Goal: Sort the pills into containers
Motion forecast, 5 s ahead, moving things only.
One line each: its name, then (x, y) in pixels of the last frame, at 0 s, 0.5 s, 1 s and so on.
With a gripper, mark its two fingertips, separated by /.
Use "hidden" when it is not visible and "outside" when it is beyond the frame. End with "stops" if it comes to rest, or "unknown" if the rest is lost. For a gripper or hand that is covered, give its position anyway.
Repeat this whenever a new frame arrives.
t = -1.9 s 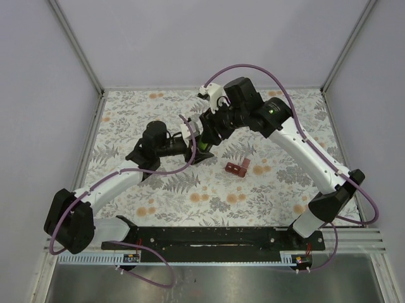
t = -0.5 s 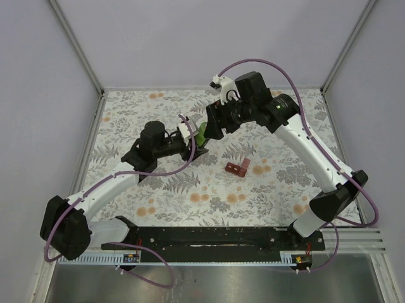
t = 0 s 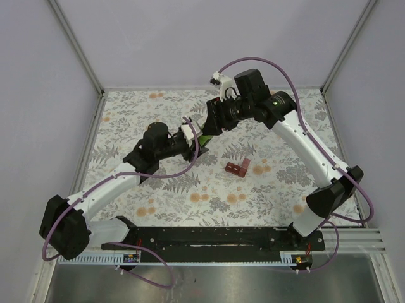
green pill bottle: (204, 137) (205, 141) (204, 138) (203, 133) (201, 127) (202, 127) (207, 132) (211, 143) (209, 140) (203, 125) (201, 123)
green bottle cap: hidden (208, 133) (209, 128) (209, 125) hidden hidden (214, 122) (218, 134) (215, 131) (208, 114) (206, 110)
robot's left gripper: (203, 138)/(209, 149) (205, 145)/(210, 156) (213, 152)/(214, 164) (200, 133)/(208, 143) (194, 124)/(204, 133) (194, 124)/(204, 133) (206, 138)/(211, 149) (217, 155)/(215, 166) (212, 151)/(213, 163) (199, 127)/(207, 137) (195, 124)/(205, 134)
robot's right gripper: (202, 133)/(212, 127) (205, 138)/(212, 132) (217, 148)/(221, 130) (206, 133)/(221, 120) (198, 118)/(212, 114) (199, 116)/(209, 114) (206, 130)/(212, 122) (218, 148)/(217, 134) (218, 146)/(223, 121) (202, 124)/(215, 116) (200, 118)/(213, 115)

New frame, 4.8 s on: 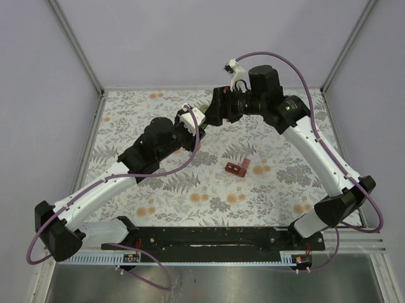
green pill bottle: (201, 122) (202, 124) (205, 129) (213, 150) (212, 151) (204, 127) (201, 123) (202, 122) (206, 134) (210, 152) (207, 150)
green bottle cap: (205, 110) (207, 112) (211, 118) (222, 141) (220, 143) (210, 116) (206, 110) (207, 110) (212, 122) (218, 131) (240, 124)
robot's left gripper: (195, 123)/(205, 133) (195, 124)/(205, 134) (203, 132)/(210, 143) (217, 157)/(216, 169) (215, 158)/(214, 170) (204, 131)/(211, 142) (198, 125)/(207, 135) (198, 125)/(207, 135) (203, 133)/(211, 144) (214, 160)/(214, 172) (210, 156)/(210, 169)
robot's right gripper: (200, 120)/(214, 115) (201, 118)/(210, 115) (206, 127)/(213, 119) (221, 153)/(220, 137) (220, 154)/(221, 129) (208, 125)/(221, 111) (202, 115)/(214, 110) (202, 114)/(212, 111) (204, 123)/(211, 116) (217, 140)/(217, 125) (227, 130)/(232, 117)

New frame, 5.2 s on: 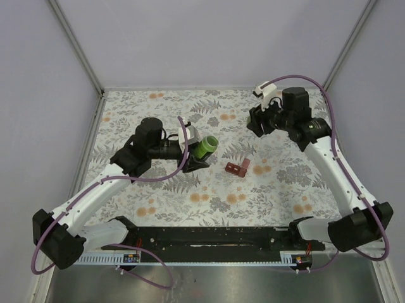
green bottle cap: (251, 121) hidden hidden hidden (261, 136) (261, 136) (261, 136) hidden hidden hidden hidden
robot's right gripper: (248, 126)/(257, 118) (254, 128)/(264, 124) (254, 133)/(264, 129) (256, 139)/(265, 134) (256, 137)/(265, 132) (256, 139)/(266, 133) (256, 138)/(267, 133) (253, 139)/(265, 131) (249, 154)/(256, 149) (245, 158)/(252, 153) (244, 158)/(251, 153)

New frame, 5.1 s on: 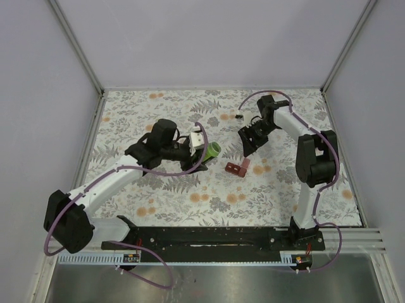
green pill bottle: (209, 153) (214, 161) (218, 162) (222, 162) (224, 164) (227, 167) (228, 167) stops
robot's left gripper: (205, 156)/(208, 168) (206, 163)/(208, 174) (211, 163)/(212, 174) (212, 161)/(212, 172) (212, 159)/(212, 171) (214, 164)/(214, 175) stops
robot's right gripper: (244, 156)/(251, 151) (246, 160)/(252, 156) (245, 160)/(250, 156) (245, 161)/(248, 158) (246, 162)/(248, 161) (246, 165)/(246, 164) (245, 160)/(246, 159) stops

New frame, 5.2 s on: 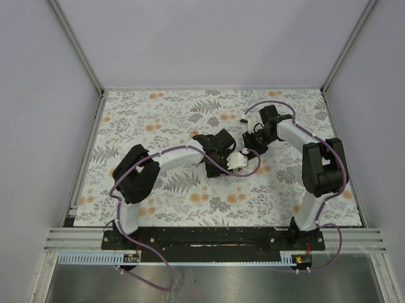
green pill bottle: (230, 167) (225, 157) (216, 134) (213, 121) (214, 118) (216, 119) (216, 120) (216, 120) (217, 117) stops
robot's left gripper: (215, 166)/(216, 177) (217, 160)/(219, 171) (215, 145)/(219, 155) (214, 128)/(218, 137) (217, 129)/(221, 137) (220, 130)/(223, 139) (219, 130)/(223, 139) (216, 123)/(222, 136) (215, 126)/(221, 139) (217, 124)/(222, 133) (218, 124)/(222, 132)
robot's right gripper: (244, 160)/(247, 159) (242, 160)/(250, 158) (240, 149)/(251, 143) (228, 127)/(238, 116) (216, 120)/(223, 109) (212, 120)/(216, 113) (212, 120)/(216, 113) (212, 120)/(216, 115) (215, 114)/(219, 109) stops

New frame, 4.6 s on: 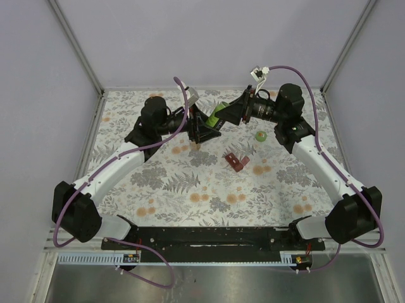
green pill bottle: (218, 117) (218, 116) (218, 116) (218, 117) (219, 119) (218, 120) (211, 126) (209, 146) (213, 153) stops
robot's left gripper: (217, 124)/(221, 133) (218, 123)/(222, 132) (219, 124)/(223, 133) (219, 125)/(223, 133) (220, 127)/(223, 135) (217, 127)/(221, 136) (210, 131)/(214, 141) (206, 148)/(209, 159) (210, 154)/(211, 166) stops
robot's right gripper: (216, 113)/(219, 109) (216, 113)/(220, 109) (216, 113)/(220, 109) (216, 114)/(220, 110) (216, 118)/(222, 112) (219, 124)/(228, 114) (238, 124)/(252, 113) (245, 148)/(256, 139) (247, 157)/(255, 151) (246, 158)/(251, 154) (246, 159)/(250, 156)

